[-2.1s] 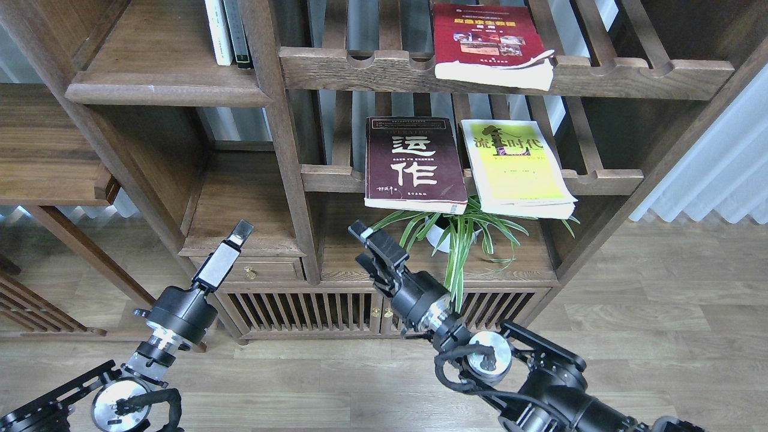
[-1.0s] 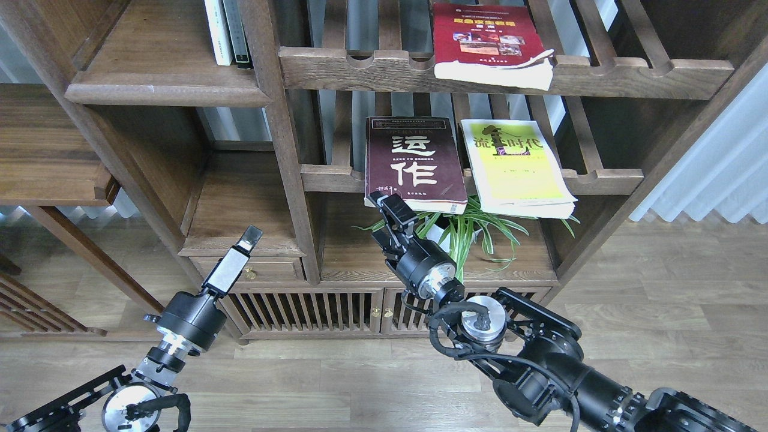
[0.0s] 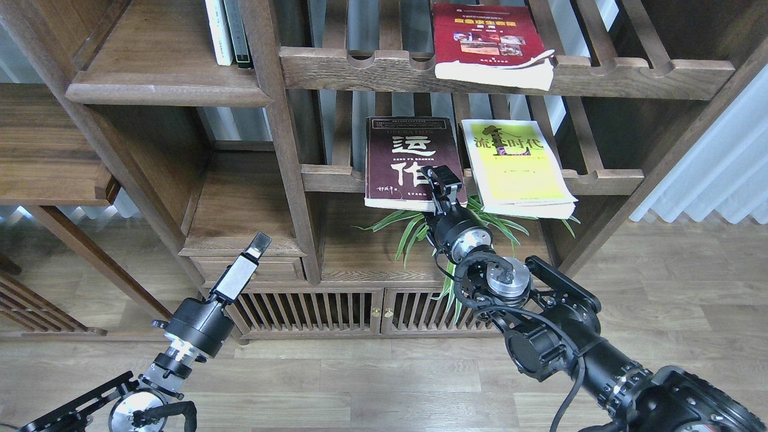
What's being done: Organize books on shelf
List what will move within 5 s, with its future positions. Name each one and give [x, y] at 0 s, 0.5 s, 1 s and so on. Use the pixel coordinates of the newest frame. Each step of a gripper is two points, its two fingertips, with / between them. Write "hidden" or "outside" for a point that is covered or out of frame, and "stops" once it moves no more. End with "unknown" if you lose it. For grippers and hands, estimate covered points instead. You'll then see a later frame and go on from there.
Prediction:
maroon book with white characters: [415, 163] [416, 161] [416, 158] [403, 156] [377, 175] [344, 253] [325, 279] [307, 302] [306, 307] [306, 303] [304, 301]
robot's left gripper: [241, 228]/[288, 261] [240, 236]/[286, 269] [243, 245]/[288, 277] [224, 243]/[272, 271] [221, 240]/[271, 263] [208, 245]/[258, 264] [223, 257]/[270, 281] [250, 278]/[293, 306] [265, 286]/[302, 313] [270, 290]/[302, 313] [278, 292]/[292, 302]
robot's right gripper: [443, 188]/[408, 196] [433, 185]/[416, 189] [429, 179]/[427, 179] [412, 180]/[409, 181] [397, 205]/[395, 205] [367, 271]/[363, 273] [352, 298]/[348, 301] [325, 320]/[321, 324] [320, 324]/[316, 329] [324, 311]/[319, 315] [322, 312]/[316, 317]

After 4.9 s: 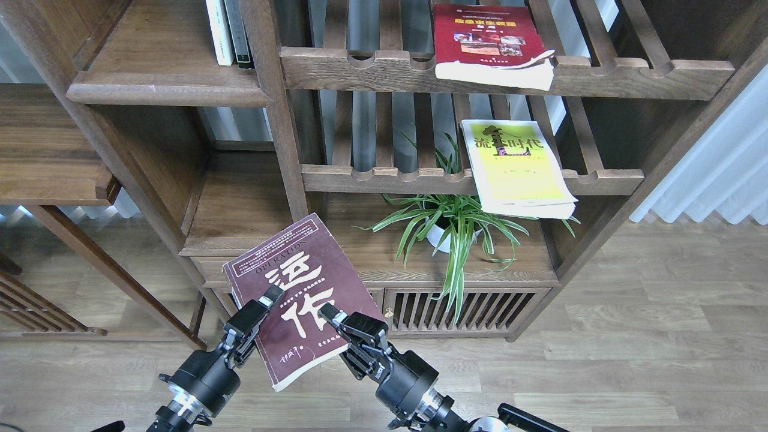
maroon book with white characters: [305, 300] [299, 304] [298, 305] [295, 306] [297, 310] [294, 317] [292, 320] [277, 309] [284, 299] [274, 259] [225, 196]
robot's left gripper: [276, 290]/[295, 304] [284, 299]/[288, 302] [285, 306]/[289, 309] [279, 306]/[282, 308] [279, 305]/[283, 308] [279, 314]/[282, 317] [281, 315]/[283, 317] [267, 306]/[268, 307] [275, 298]/[275, 298] [267, 256]/[267, 256] [220, 182]/[220, 183]
robot's right gripper: [322, 311]/[317, 316] [327, 312]/[321, 317] [344, 302]/[316, 327] [339, 303]/[313, 328] [334, 317]/[326, 325] [353, 310]/[314, 349] [363, 299]/[324, 335] [394, 279]/[353, 307] [409, 275]/[368, 301] [411, 262]/[371, 288] [412, 259]/[372, 285]

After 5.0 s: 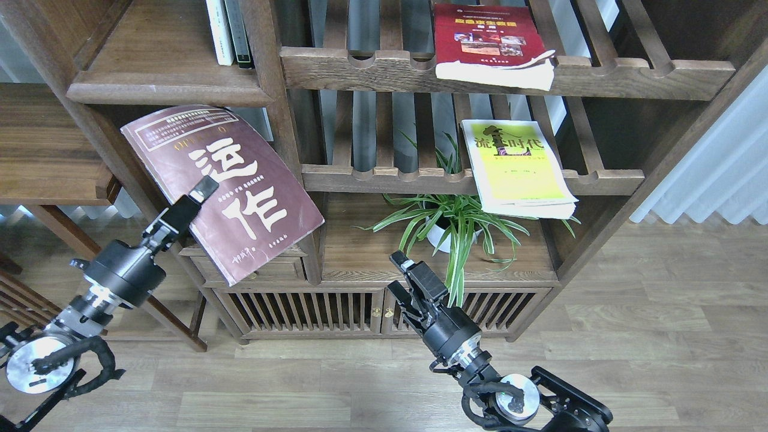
maroon book with white characters: [222, 192] [175, 92] [136, 45] [106, 28] [100, 17] [94, 6] [98, 4] [114, 2] [131, 0] [146, 0] [164, 5]
robot's left gripper: [218, 180]/[219, 181] [177, 86]/[177, 86] [112, 31]/[112, 31] [58, 11]/[59, 12] outside outside outside outside outside outside outside
robot's right gripper: [412, 259]/[372, 285] [412, 261]/[372, 287] [411, 259]/[372, 285] [409, 259]/[369, 286] [402, 255]/[362, 283] [388, 260]/[349, 292] [381, 264]/[342, 296] [376, 263]/[337, 296] [373, 260]/[334, 293] stops

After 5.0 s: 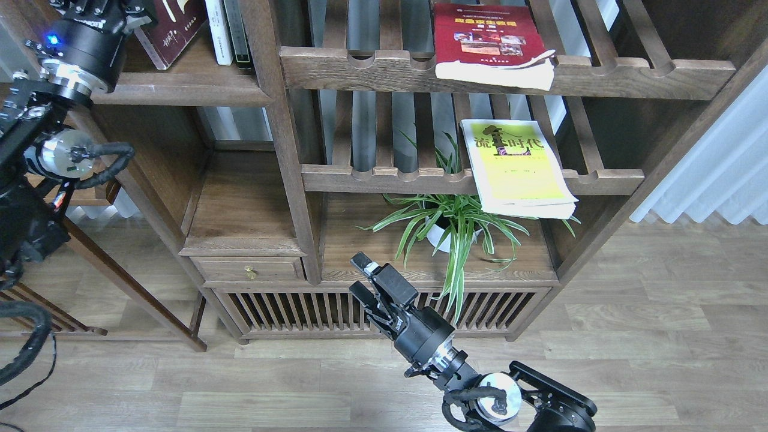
maroon book with white characters: [166, 5] [170, 6] [173, 8] [174, 8] [187, 8] [192, 8] [193, 8] [192, 8] [193, 8] hidden hidden
robot's right gripper: [373, 256]/[333, 290] [374, 258]/[334, 291] [374, 259]/[334, 292] [374, 260]/[334, 293] [375, 265]/[335, 298] [377, 270]/[337, 302] [378, 272]/[338, 304] [383, 259]/[342, 289] [394, 232]/[350, 259] [400, 229]/[356, 255] [437, 206]/[391, 224]

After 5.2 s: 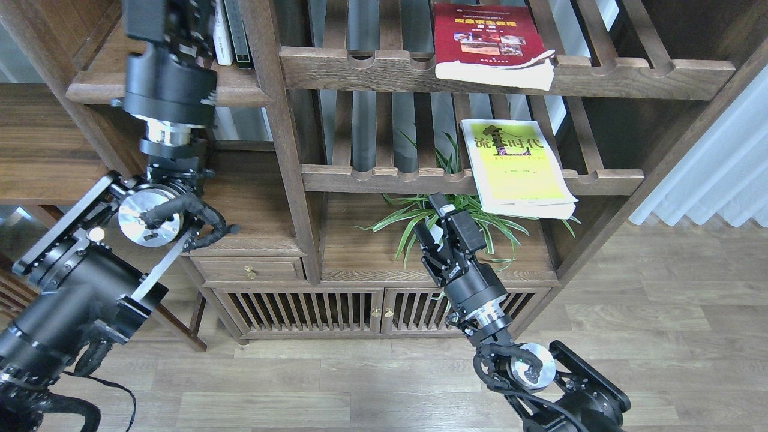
yellow and white book: [517, 168] [517, 168] [517, 168] [517, 168] [517, 168] [517, 168] [517, 167] [519, 163] [504, 161] [472, 169] [422, 200]
robot's left gripper: outside [254, 30]/[326, 73] [245, 101]/[305, 140] [242, 105]/[302, 144] [241, 102]/[301, 141] [243, 102]/[303, 141] [242, 103]/[302, 141] [248, 126]/[305, 163] [259, 172]/[312, 206] [261, 175]/[311, 204] [266, 181]/[313, 213]
robot's right gripper: [446, 204]/[401, 221] [467, 211]/[423, 225] [490, 213]/[447, 223] [512, 212]/[468, 219] [522, 198]/[478, 203] [526, 192]/[485, 196] [512, 184]/[494, 185] [504, 182]/[502, 182] [510, 162]/[508, 162] [464, 191]/[462, 191] [409, 227]/[407, 229]

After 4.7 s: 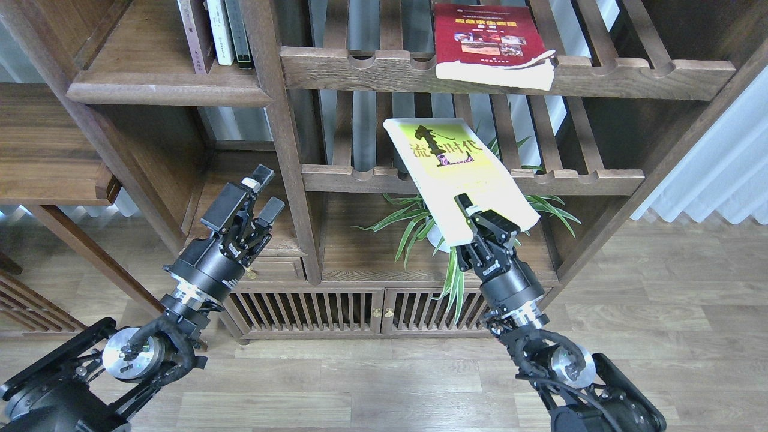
yellow and white book: [460, 179] [403, 212] [375, 224] [355, 233] [350, 235] [340, 242] [330, 248] [329, 246] [325, 243] [320, 241] [315, 241]
robot's left gripper: [258, 172]/[308, 201] [271, 179]/[317, 212] [291, 198]/[333, 233] [296, 198]/[336, 233] [299, 201]/[334, 229] [303, 217]/[331, 239] [309, 221]/[333, 238] [316, 225]/[331, 236] [318, 230]/[322, 233] [310, 233]/[314, 236] [308, 231]/[312, 234]
robot's right gripper: [452, 201]/[450, 201] [395, 238]/[393, 240] [379, 245]/[377, 247] [358, 258]/[356, 260] [357, 256]/[354, 258] [348, 265]/[345, 267] [340, 272]/[337, 274] [338, 273]/[335, 276] [338, 270]/[334, 274] [351, 259]/[326, 284] [376, 247]/[345, 276]

